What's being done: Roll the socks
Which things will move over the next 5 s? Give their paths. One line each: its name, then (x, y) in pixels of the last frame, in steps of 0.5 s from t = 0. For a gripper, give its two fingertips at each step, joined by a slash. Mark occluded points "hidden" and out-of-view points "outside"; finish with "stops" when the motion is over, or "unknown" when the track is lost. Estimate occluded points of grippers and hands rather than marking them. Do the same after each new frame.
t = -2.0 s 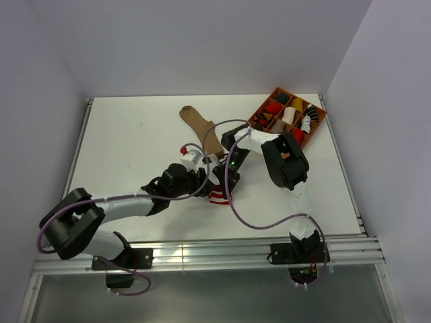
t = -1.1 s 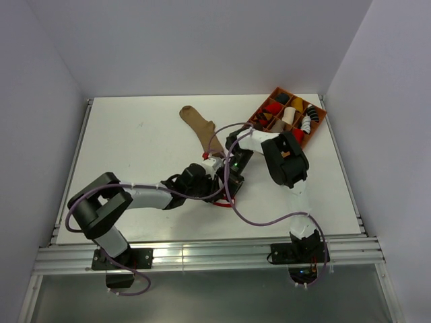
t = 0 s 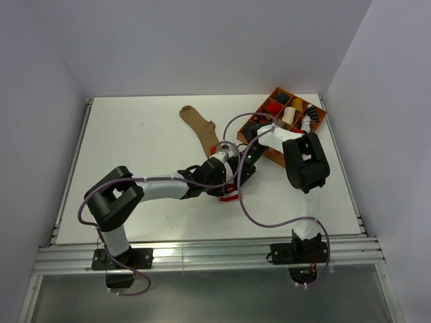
robot's left gripper: (225, 191)/(226, 192) (229, 193)/(231, 193) (229, 193)/(231, 193) (229, 194)/(230, 194) (230, 197)/(231, 196) (229, 199)/(231, 198) (226, 199)/(229, 198) (222, 197)/(230, 193) (210, 192)/(219, 189) (207, 186)/(217, 185) (217, 186)/(228, 188)
robot's right gripper: (235, 189)/(239, 186) (244, 183)/(247, 178) (249, 179)/(253, 175) (241, 198)/(242, 188) (238, 204)/(238, 194) (236, 206)/(235, 197) (234, 203)/(234, 199) (234, 201)/(234, 197) (233, 199)/(233, 196) stops

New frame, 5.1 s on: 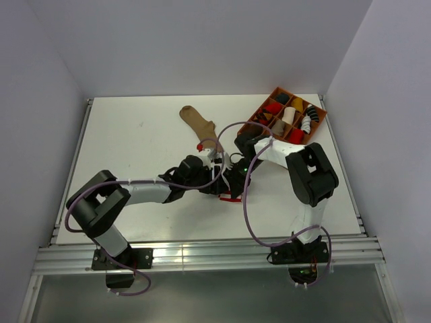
red and white striped sock: (226, 184) (226, 184) (227, 184) (228, 184) (228, 184) (228, 184) (229, 184) (232, 184) (234, 186) stops
robot's left gripper: (218, 186)/(228, 188) (219, 186)/(228, 188) (216, 192)/(225, 194) (217, 193)/(226, 194) (220, 195)/(228, 196) (225, 195)/(226, 195) (227, 194)/(227, 194) (229, 190)/(229, 190) (230, 190)/(230, 190) (230, 192)/(230, 192) (230, 194)/(230, 194)
robot's right gripper: (233, 198)/(234, 195) (234, 198)/(235, 196) (234, 198)/(235, 196) (234, 198)/(235, 196) (234, 198)/(235, 196) (234, 198)/(235, 196) (235, 197)/(238, 193) (242, 192)/(246, 186) (256, 181)/(260, 173) (248, 200)/(249, 186) (244, 203)/(244, 188)

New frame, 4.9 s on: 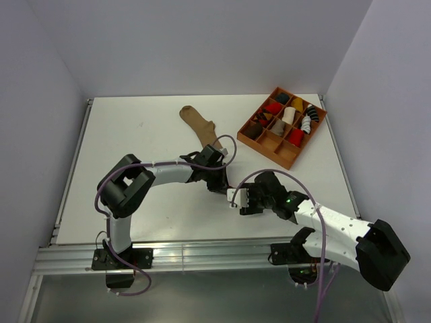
red and white striped sock: (234, 189) (233, 190) (232, 191) (231, 192) (230, 192) (230, 193) (235, 190) (248, 171) (265, 142) (268, 141) (268, 141)
robot's left gripper: (230, 194)/(230, 194) (231, 195)/(231, 195) (230, 195)/(230, 195) (229, 194)/(229, 194) (229, 194)/(229, 194) (225, 195)/(229, 194) (211, 175)/(215, 174) (200, 163)/(204, 162) (196, 166)/(200, 164) (193, 165)/(196, 163) (193, 165)/(196, 164)
robot's right gripper: (246, 204)/(246, 189) (243, 205)/(242, 191) (242, 199)/(242, 191) (240, 196)/(240, 190) (240, 196)/(240, 191) (240, 196)/(240, 190) (243, 193)/(243, 188) (249, 175)/(251, 171) (266, 141)/(269, 136) (277, 139)/(280, 135) (273, 142)/(276, 138)

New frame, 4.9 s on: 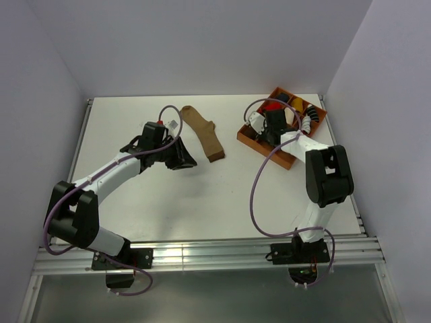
brown sock: (204, 133) (204, 133) (204, 133) (204, 133) (204, 133) (204, 133) (204, 133) (204, 133) (205, 137) (210, 158) (209, 165)
robot's left gripper: (193, 165)/(196, 164) (193, 166)/(196, 164) (192, 167)/(195, 166) (192, 168)/(195, 167) (192, 169)/(195, 167) (192, 168)/(195, 166) (208, 137)/(215, 135) (215, 143)/(222, 141) (219, 154)/(225, 152) (224, 183)/(230, 182) (211, 191)/(219, 190)
robot's right gripper: (274, 141)/(277, 137) (268, 146)/(271, 142) (269, 149)/(271, 146) (268, 149)/(273, 145) (266, 145)/(273, 140) (265, 142)/(274, 136) (267, 130)/(277, 123) (270, 128)/(280, 121) (270, 131)/(280, 124) (269, 135)/(279, 129) (269, 136)/(279, 129)

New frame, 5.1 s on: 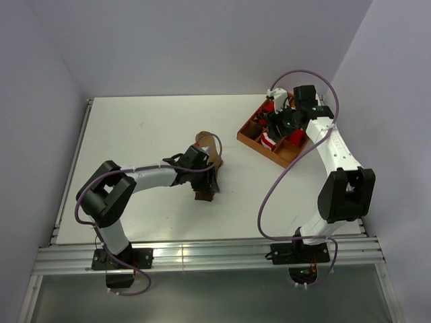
robot's left gripper: (210, 190)/(218, 190) (202, 167)/(211, 166) (157, 138)/(166, 132) (154, 134)/(163, 128) (158, 138)/(167, 132) (161, 140)/(169, 135) (174, 157)/(177, 155) (200, 181)/(202, 181) (212, 187)/(217, 188) (215, 191)/(220, 193) (214, 192)/(219, 193)
robot's right gripper: (269, 136)/(279, 129) (265, 138)/(275, 130) (222, 183)/(225, 171) (207, 202)/(208, 191) (207, 203)/(208, 196) (207, 201)/(207, 200) (216, 198)/(216, 198) (219, 197)/(219, 197) (221, 197)/(221, 197) stops

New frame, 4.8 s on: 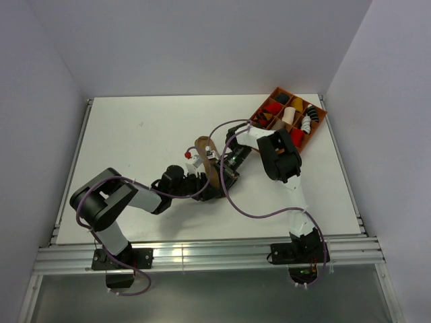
brown sock: (212, 168) (212, 168) (212, 168) (212, 170) (212, 171) (213, 173) (213, 174) (213, 175) (212, 176) (213, 177) (214, 180)
robot's left gripper: (215, 191)/(220, 193) (213, 193)/(218, 194) (216, 194)/(216, 194) (215, 195)/(215, 195) (213, 199)/(213, 199) (214, 201)/(214, 201) (213, 202)/(213, 202) (213, 203)/(213, 203) (212, 204)/(212, 204) (209, 203)/(211, 201) (202, 186)/(204, 184)
robot's right gripper: (222, 194)/(222, 194) (222, 195)/(223, 195) (222, 194)/(223, 194) (227, 176)/(229, 174) (233, 179)/(236, 173) (223, 207)/(222, 197) (221, 210)/(220, 201) (220, 209)/(218, 201) (220, 206)/(218, 201) (219, 205)/(218, 204) (220, 206)/(220, 206)

